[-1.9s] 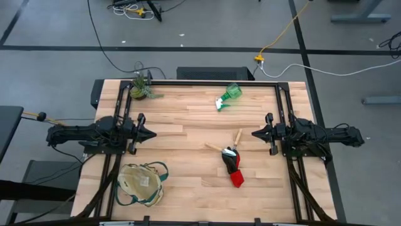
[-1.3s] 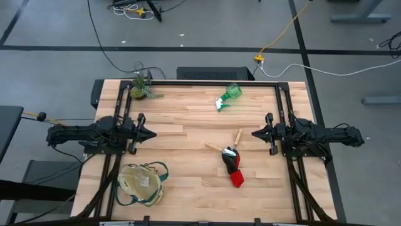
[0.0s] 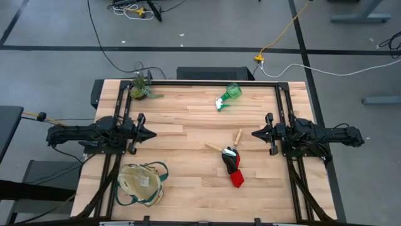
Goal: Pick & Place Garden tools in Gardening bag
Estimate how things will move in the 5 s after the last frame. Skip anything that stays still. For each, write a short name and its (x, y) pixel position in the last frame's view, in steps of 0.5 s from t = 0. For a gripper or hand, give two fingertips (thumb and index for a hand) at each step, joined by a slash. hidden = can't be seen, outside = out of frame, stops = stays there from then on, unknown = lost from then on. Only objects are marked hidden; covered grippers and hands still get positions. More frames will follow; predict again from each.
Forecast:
robot's right gripper: (252, 134)/(252, 133) (253, 133)/(252, 132) (257, 128)/(256, 127) (259, 121)/(259, 120) (259, 113)/(259, 112) (259, 105)/(259, 104) (252, 108)/(252, 107) (241, 112)/(241, 111) (231, 117)/(231, 116) (226, 117)/(227, 116) (224, 105)/(225, 104)

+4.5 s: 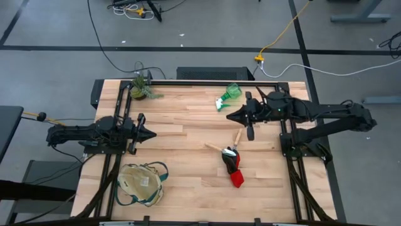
human hand: outside outside outside outside outside (250, 225)/(253, 217) (247, 225)/(250, 216) (244, 225)/(247, 216) (242, 225)/(245, 217) (238, 225)/(241, 216) (236, 224)/(237, 211)
robot's right gripper: (226, 117)/(227, 116) (224, 105)/(225, 104) (222, 90)/(222, 90) (225, 86)/(225, 86) (226, 90)/(226, 87) (225, 85)/(225, 79) (225, 89)/(223, 79) (228, 89)/(226, 80) (229, 90)/(226, 81) (226, 91)/(223, 82) (227, 97)/(222, 87)

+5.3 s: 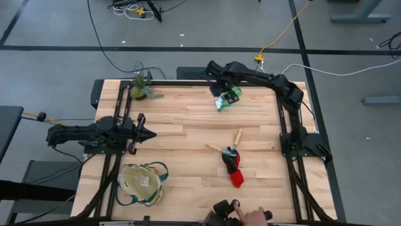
green spray bottle: (230, 95) (230, 95) (230, 95) (231, 96) (231, 97) (230, 97) (230, 96) (230, 94) (228, 92) (221, 89) (217, 92)
human hand: (237, 223)/(235, 203) (233, 224)/(234, 202) (227, 224)/(233, 202) (225, 223)/(235, 203) (226, 222)/(237, 203) (226, 222)/(237, 203) (229, 223)/(237, 204) (234, 223)/(237, 205) (237, 224)/(237, 208) (232, 225)/(235, 218) outside
robot's right gripper: (227, 96)/(222, 86) (226, 99)/(222, 90) (227, 102)/(222, 93) (228, 102)/(224, 94) (229, 102)/(226, 95) (228, 101)/(225, 96) (228, 101)/(225, 96) (228, 101)/(226, 95) (225, 95)/(223, 90) (217, 88)/(215, 82) (214, 88)/(213, 81)

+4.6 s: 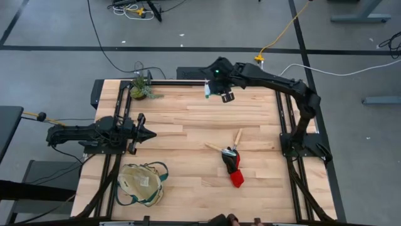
green spray bottle: (219, 89) (217, 93) (216, 101) (218, 111) (223, 119) (224, 122) stops
robot's left gripper: (156, 135)/(156, 136) (156, 135)/(156, 136) (156, 135)/(156, 136) (156, 135)/(156, 136) (156, 135)/(156, 136) (156, 135)/(156, 136) (156, 135)/(156, 136) (156, 133)/(156, 134) (154, 129)/(154, 130) (155, 123)/(155, 123) (162, 115)/(162, 116)
robot's right gripper: (217, 87)/(215, 81) (213, 90)/(212, 82) (206, 106)/(205, 99) (205, 116)/(205, 108) (217, 121)/(216, 113) (217, 124)/(216, 117) stops

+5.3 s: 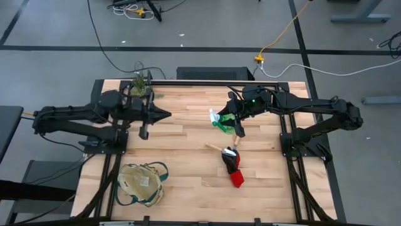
green spray bottle: (224, 122) (224, 122) (225, 124) (227, 130) (230, 136) (232, 138) (233, 139) stops
robot's left gripper: (172, 114)/(172, 115) (185, 106)/(185, 107) (195, 102)/(194, 106) (198, 99)/(196, 112) (203, 111)/(200, 124) (214, 117)/(210, 130) (216, 121)/(212, 134) (219, 124)/(215, 136) (220, 124)/(216, 136) (220, 126)/(216, 136) (221, 122)/(217, 132)
robot's right gripper: (217, 124)/(216, 117) (217, 124)/(216, 117) (217, 124)/(216, 117) (219, 131)/(217, 124) (222, 136)/(219, 130) (223, 138)/(220, 132) stops

